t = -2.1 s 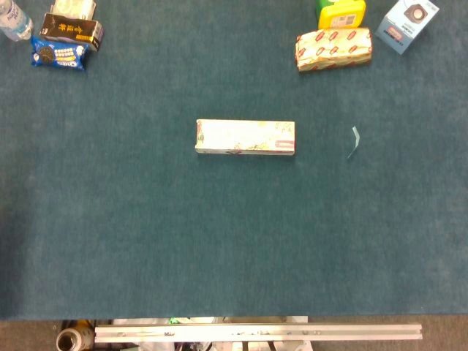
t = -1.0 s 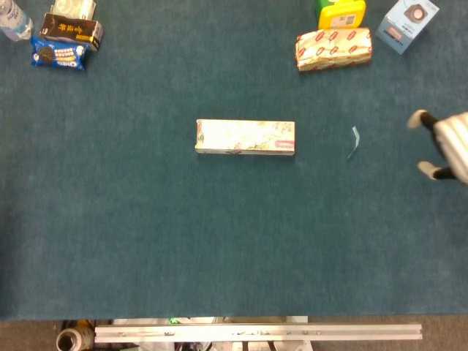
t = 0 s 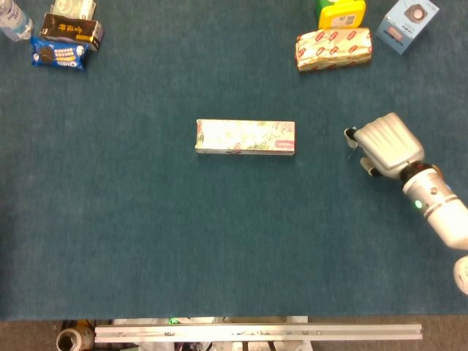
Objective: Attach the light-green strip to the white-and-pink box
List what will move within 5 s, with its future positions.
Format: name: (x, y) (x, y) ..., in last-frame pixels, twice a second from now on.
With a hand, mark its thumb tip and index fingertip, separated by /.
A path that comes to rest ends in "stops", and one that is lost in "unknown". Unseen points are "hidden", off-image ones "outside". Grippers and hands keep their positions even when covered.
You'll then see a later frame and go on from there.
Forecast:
light-green strip: (356, 142) (356, 142) (356, 142) (355, 145) (339, 146) (304, 143) (273, 144) (257, 134) (237, 130) (230, 129) (232, 131)
right robot hand: (362, 159)/(353, 147) (355, 157)/(350, 149) (354, 155)/(349, 149) (351, 153)/(348, 149) (336, 149)/(334, 147) (302, 148)/(299, 145) (270, 149)/(267, 146) (254, 135)/(251, 133) (235, 129)/(234, 126) (229, 129)/(227, 123) (238, 138)/(232, 124)

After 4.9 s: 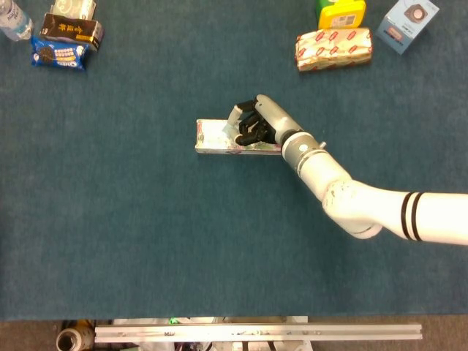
light-green strip: (230, 130) (235, 134) (240, 136) (241, 137) (240, 138) (238, 143) stops
left robot hand: outside outside outside outside outside outside outside (37, 172)/(57, 113) (80, 164)/(112, 123) (132, 155)/(172, 126) (167, 152)/(209, 126)
right robot hand: (236, 137)/(230, 124) (242, 140)/(236, 126) (246, 143)/(239, 130) (246, 143)/(240, 130) (240, 126)/(238, 121) (243, 110)/(244, 99) (299, 90)/(296, 73) (395, 91)/(385, 70) (441, 98)/(431, 78) (444, 98)/(435, 78) (449, 96)/(441, 76)

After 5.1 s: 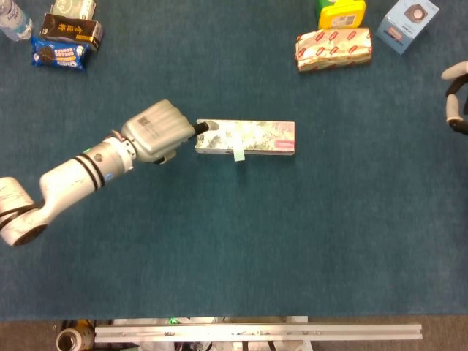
left robot hand: (175, 152)/(217, 127) (192, 155)/(234, 131) (195, 157)/(237, 133) (196, 159)/(236, 135) (199, 160)/(239, 135) (201, 160)/(241, 135) (203, 161)/(244, 136) (204, 161)/(245, 136) (202, 158)/(243, 131) (197, 155)/(239, 125) (130, 124)/(160, 73)
right robot hand: (451, 96)/(443, 76) (463, 97)/(455, 77) (467, 97)/(461, 77) (467, 98)/(463, 77) outside outside outside outside outside outside outside

